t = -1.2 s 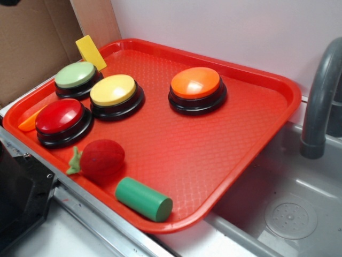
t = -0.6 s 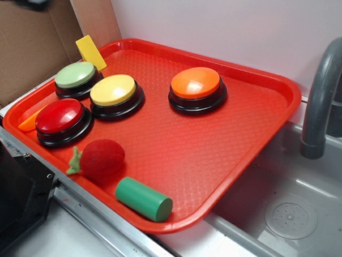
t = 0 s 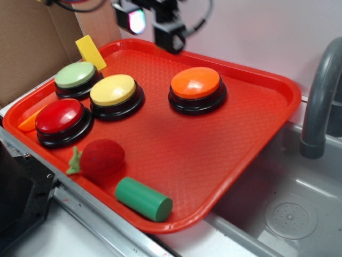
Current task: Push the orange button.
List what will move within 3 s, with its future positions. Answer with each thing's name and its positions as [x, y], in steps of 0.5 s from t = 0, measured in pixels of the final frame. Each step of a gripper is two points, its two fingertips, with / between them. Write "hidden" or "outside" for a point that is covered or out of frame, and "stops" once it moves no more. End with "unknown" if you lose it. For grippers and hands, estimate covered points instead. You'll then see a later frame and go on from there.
robot's right gripper: [135, 35]/[167, 49] [167, 52]/[191, 77] [170, 68]/[192, 88] [189, 72]/[211, 89] [159, 68]/[180, 82] [135, 32]/[152, 50] [129, 11]/[146, 32]

